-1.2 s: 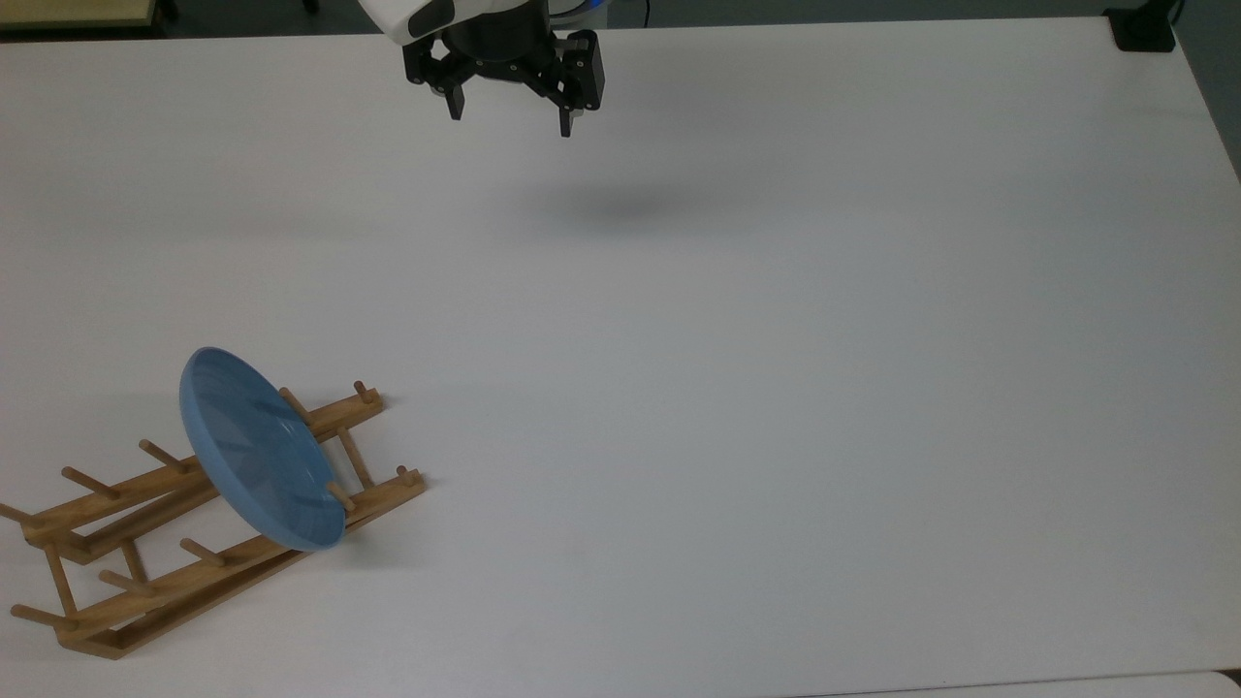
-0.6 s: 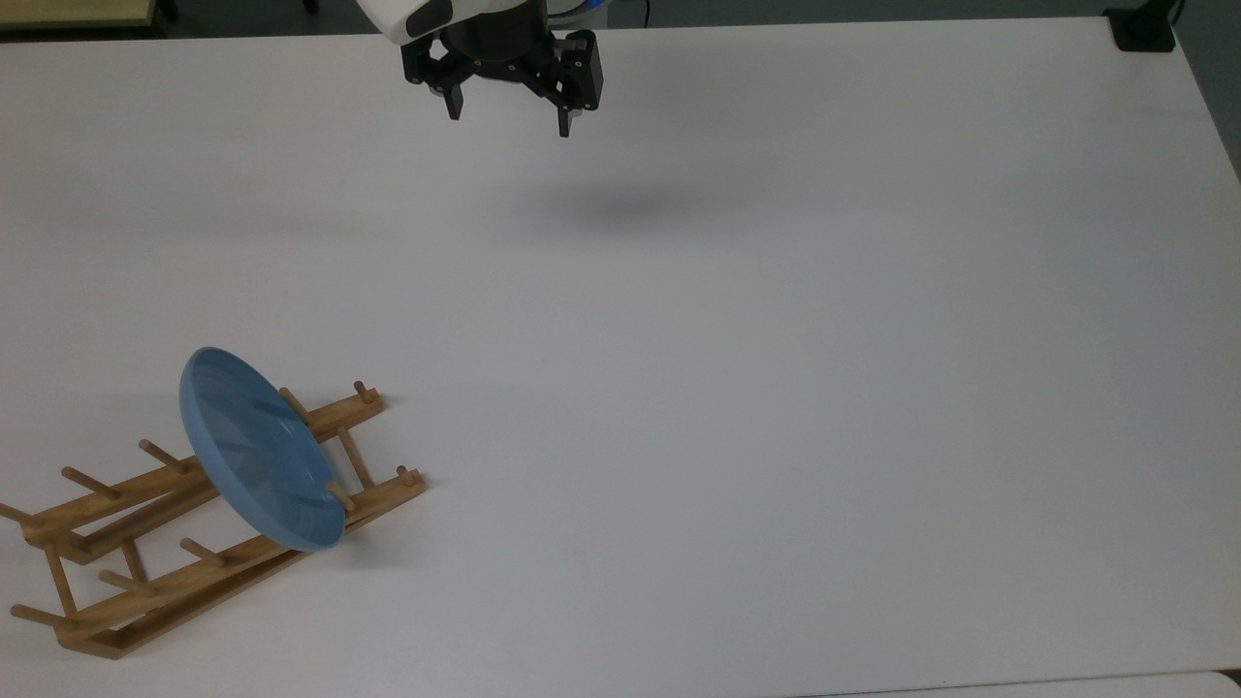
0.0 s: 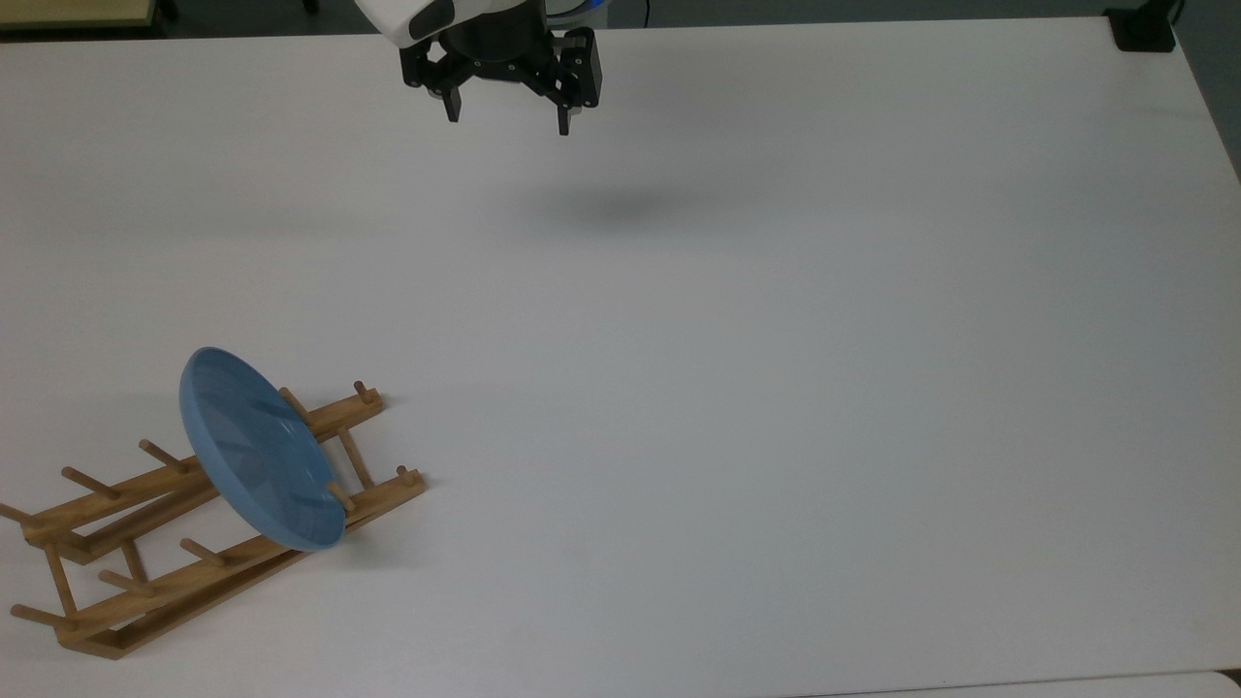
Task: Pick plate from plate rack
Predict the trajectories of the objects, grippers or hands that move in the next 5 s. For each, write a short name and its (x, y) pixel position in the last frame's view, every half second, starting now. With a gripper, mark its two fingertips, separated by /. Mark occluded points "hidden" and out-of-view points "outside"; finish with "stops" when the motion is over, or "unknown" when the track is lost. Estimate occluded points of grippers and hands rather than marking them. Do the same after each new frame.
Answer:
blue plate: (262, 448) (262, 448) (262, 448) (262, 448) (262, 448) (258, 452) (252, 458) (239, 450) (327, 419) (558, 364) (618, 215)
gripper: (460, 114)/(562, 127) (453, 136)/(555, 140) (285, 251)/(392, 269) (140, 306)/(236, 332) (167, 382)/(242, 399) (166, 398)/(191, 403) (165, 400)/(174, 401) (137, 386)/(147, 388) (108, 326)/(120, 330) (492, 332)/(500, 333) (535, 220)/(542, 219)

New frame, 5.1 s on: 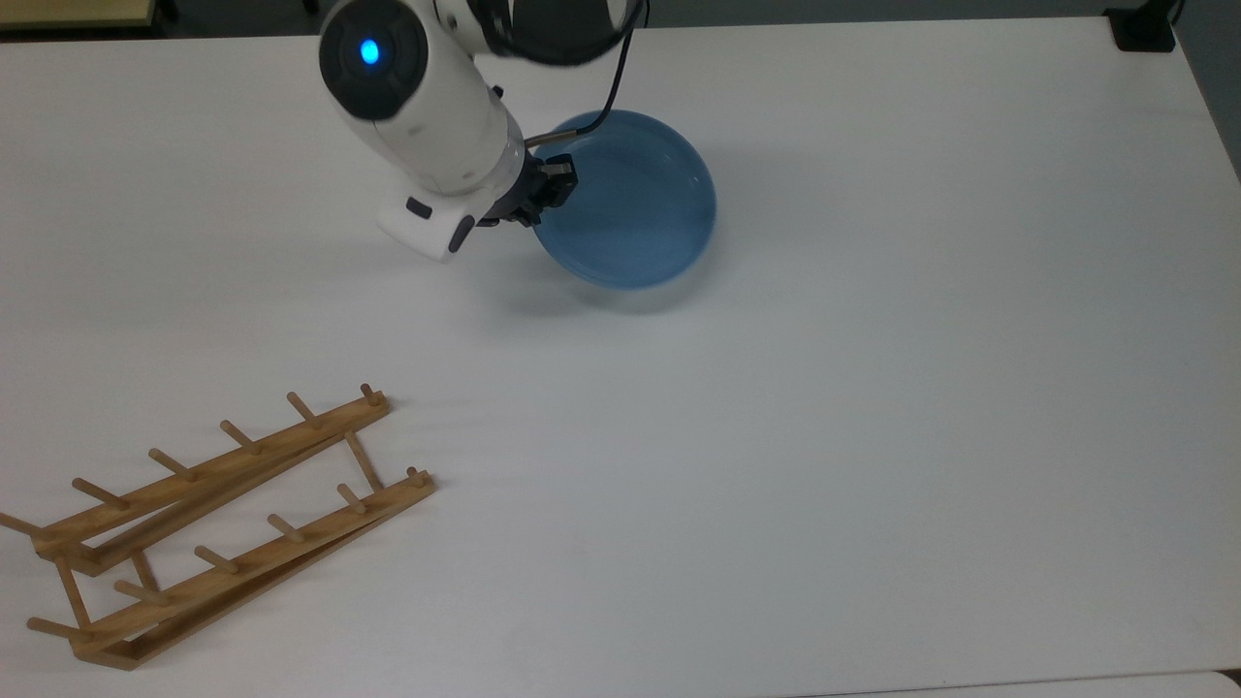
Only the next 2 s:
blue plate: (624, 200) (601, 210) (591, 223) stops
gripper: (531, 218)/(538, 216) (524, 229)/(530, 226) (491, 256)/(522, 245) (446, 249)/(534, 236) (391, 95)/(495, 102)

